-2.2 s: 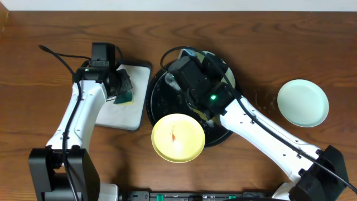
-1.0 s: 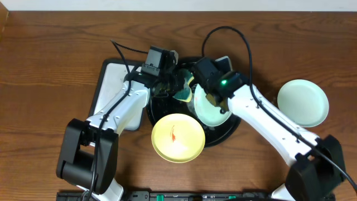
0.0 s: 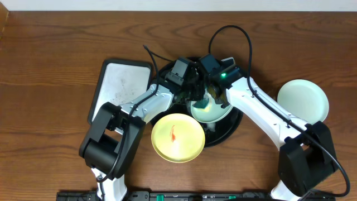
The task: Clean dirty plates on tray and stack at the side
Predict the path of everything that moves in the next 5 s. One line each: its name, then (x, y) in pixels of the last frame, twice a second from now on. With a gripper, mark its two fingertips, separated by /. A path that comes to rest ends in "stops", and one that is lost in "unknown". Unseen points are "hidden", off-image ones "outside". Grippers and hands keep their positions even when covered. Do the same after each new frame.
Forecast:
green and yellow sponge: (202, 99) (190, 92) (178, 87) (172, 84) (170, 80) (178, 83) (182, 85) (173, 74) (180, 77) (188, 90) (183, 85)
pale green plate: (210, 101) (203, 98) (194, 93) (193, 90) (192, 91) (193, 93) (194, 93) stops
yellow plate: (178, 138) (178, 138) (178, 138) (178, 138) (178, 138) (177, 138) (176, 136) (173, 135) stops
robot's left gripper: (203, 92)/(204, 92) (190, 85)/(192, 85) (176, 73)/(178, 74) (170, 75)/(172, 75) (169, 76)/(171, 76) (186, 78)/(187, 78) (180, 78)/(181, 78) (174, 65)/(175, 65) (181, 77)/(182, 78) (191, 91)/(192, 91) (180, 77)/(181, 78)
robot's right gripper: (236, 90)/(236, 90) (233, 92)/(233, 92) (235, 93)/(235, 93) (225, 82)/(234, 83) (215, 96)/(217, 96) (217, 97)/(217, 97) stops

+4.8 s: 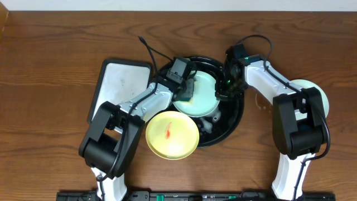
green and yellow sponge: (185, 91) (181, 78) (165, 71) (134, 90) (123, 93) (122, 94) (122, 94) (123, 95) (124, 97) (125, 99) (125, 100)
pale green plate: (196, 94) (196, 94) (197, 94) (199, 92) (210, 79) (212, 72) (210, 73) (208, 74) stops
yellow plate: (172, 135) (169, 133) (166, 131) (167, 134) (163, 143) (159, 150) stops
robot's left gripper: (181, 84)/(183, 84) (179, 74)/(180, 75) (162, 61)/(164, 62) (127, 85)/(129, 85) (119, 87)/(121, 87) (119, 87)/(121, 87) (119, 87)/(121, 87) (119, 87)/(121, 86) (115, 88)/(125, 85) (111, 90)/(130, 84) (111, 90)/(130, 84)
robot's right gripper: (219, 99)/(219, 99) (218, 98)/(218, 98) (220, 99)/(220, 99) (224, 96)/(224, 96) (231, 64)/(231, 64) (231, 59)/(231, 59) (219, 62)/(219, 62) (220, 61)/(220, 61) (220, 61)/(220, 61) (219, 62)/(219, 62) (220, 64)/(220, 64)

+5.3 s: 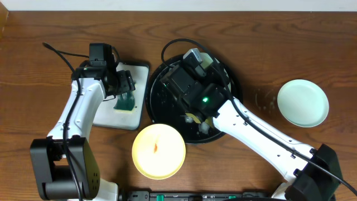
pale green plate: (208, 77) (222, 79) (223, 79) (217, 72) (214, 70) (238, 70) (282, 85) (307, 99) (304, 102) stops
robot's right gripper: (220, 66)/(220, 66) (245, 72)/(245, 72) (251, 69)/(251, 69) (226, 61)/(226, 61) (227, 61)/(227, 61) (259, 65)/(259, 65) (328, 86)/(328, 86) (328, 108)/(336, 118) (267, 82)/(277, 84) (189, 132)/(197, 126) (185, 133)/(189, 131)

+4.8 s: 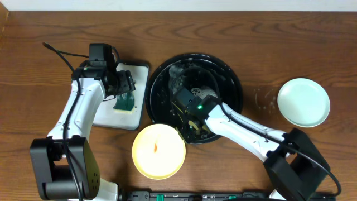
yellow plate: (158, 151) (158, 151) (168, 136) (178, 120) (188, 106) (194, 103) stops
robot's left gripper: (110, 90)/(130, 84) (110, 90)/(130, 84) (110, 90)/(130, 84) (110, 90)/(130, 84) (110, 90)/(130, 84) (110, 90)/(130, 84) (111, 90)/(130, 84) (116, 97)/(136, 91) (113, 96)/(128, 93) (122, 96)/(125, 95) (121, 97)/(125, 96)
robot's right gripper: (185, 137)/(191, 133) (183, 135)/(192, 130) (178, 137)/(185, 132) (191, 121)/(191, 121) (206, 87)/(206, 86) (214, 97)/(228, 95) (216, 99)/(227, 100) (218, 104)/(218, 104) stops

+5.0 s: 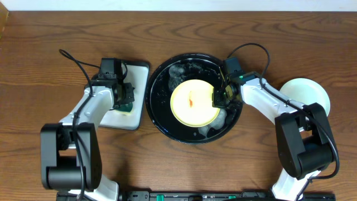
green and yellow sponge: (124, 99) (124, 102) (122, 98) (121, 94) (122, 95) (148, 97) (180, 99) (194, 103) (187, 100) (193, 97) (189, 99)
robot's left gripper: (121, 97)/(125, 96) (118, 101)/(128, 99) (123, 101)/(124, 100) (118, 90)/(119, 90) (120, 92)/(121, 92) (146, 84)/(147, 84) (183, 91)/(185, 91) (196, 101)/(197, 100) (183, 96)/(184, 96) (199, 94)/(200, 94) (195, 99)/(196, 99)

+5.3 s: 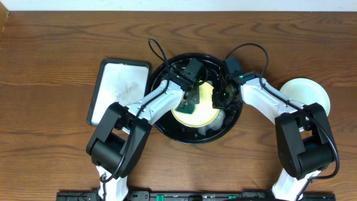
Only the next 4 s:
green and yellow sponge: (187, 101) (182, 104) (197, 107) (191, 101) (185, 106) (181, 107) (181, 98) (192, 98) (201, 104)
robot's left gripper: (183, 99)/(184, 99) (181, 104)/(182, 103) (199, 106)/(200, 106) (198, 100)/(199, 100) (181, 105)/(182, 105) (179, 110)/(181, 110) (181, 93)/(182, 93) (192, 96)/(194, 95) (205, 104)/(206, 103)

